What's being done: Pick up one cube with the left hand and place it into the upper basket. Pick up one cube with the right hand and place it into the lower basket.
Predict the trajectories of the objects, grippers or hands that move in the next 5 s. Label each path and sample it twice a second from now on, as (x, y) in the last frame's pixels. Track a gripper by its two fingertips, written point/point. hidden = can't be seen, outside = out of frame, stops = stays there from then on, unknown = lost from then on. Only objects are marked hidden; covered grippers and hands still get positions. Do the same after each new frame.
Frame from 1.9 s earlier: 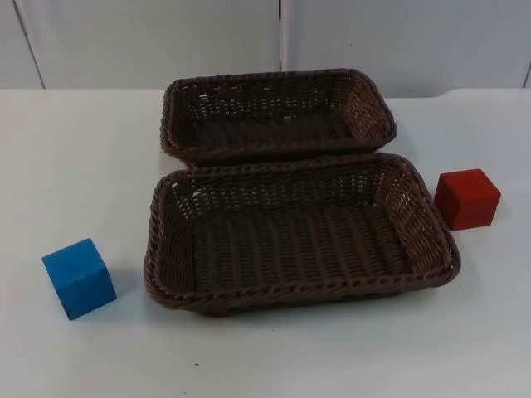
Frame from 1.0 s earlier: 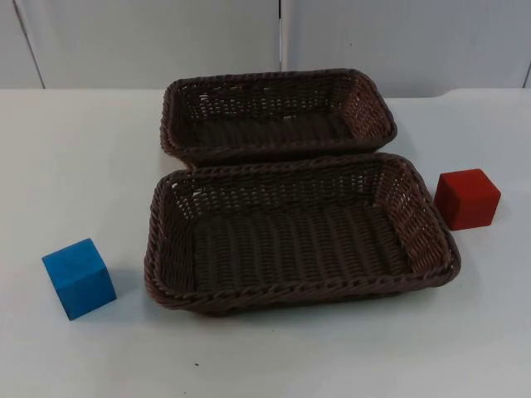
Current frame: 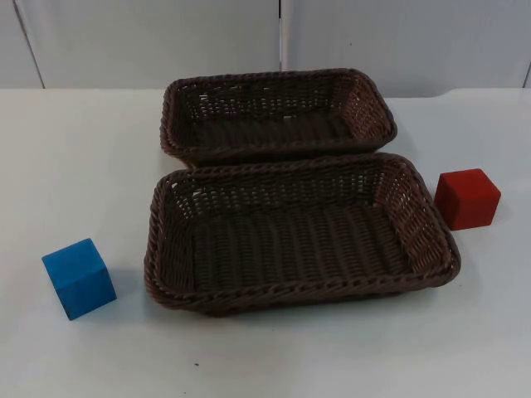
blue cube: (80, 279) (80, 279) (80, 279) (80, 279) (80, 279) (80, 279) (72, 265) (45, 141) (34, 98) (29, 82) (24, 66)
robot's left gripper: outside outside/(24, 196) outside/(83, 217) (12, 253)/(96, 235) (37, 273)/(114, 256) (38, 294)/(115, 277) (60, 284)/(102, 273) (33, 143)/(77, 130) (6, 78)/(54, 66) (3, 76)/(51, 65) (1, 59)/(49, 49)

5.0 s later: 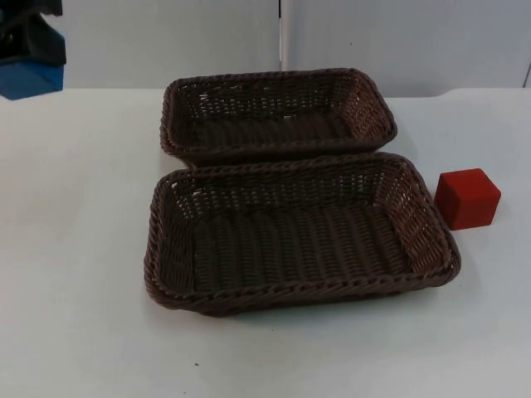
blue cube: (24, 66) (96, 30) (160, 9) (198, 49) (231, 86) (244, 110) (256, 125) (261, 123) stops
robot's left gripper: (1, 59)/(49, 49) outside outside (209, 32)/(240, 27) (224, 87)/(252, 83) (245, 118)/(273, 117) (238, 120)/(277, 120) (234, 48)/(287, 46) outside outside outside

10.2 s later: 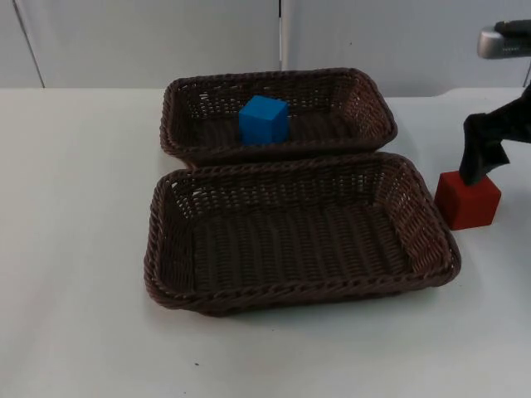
red cube: (467, 199) (467, 199) (467, 199) (475, 197) (491, 147) (513, 67) (519, 59) (494, 87) (427, 124) (368, 166) (349, 206)
robot's right gripper: (475, 175)/outside (453, 197)/(518, 189) (445, 212)/(508, 204) (457, 209)/(491, 206) (478, 122)/(516, 121) (503, 55)/outside (505, 62)/outside (483, 101)/(523, 96) (366, 127)/(403, 115) (337, 186)/(371, 171) (324, 221)/(356, 206)

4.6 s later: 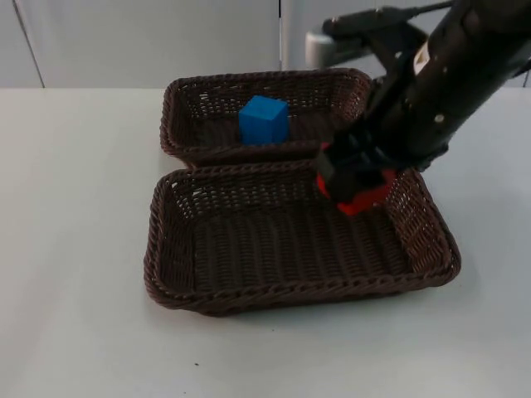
red cube: (356, 175) (347, 213) (340, 237) stops
robot's right gripper: (334, 197)/(368, 182) (324, 231)/(355, 216) (324, 255)/(356, 238) (318, 240)/(361, 221) (329, 136)/(378, 120) (345, 56)/(399, 43) outside (457, 4)/outside outside outside outside

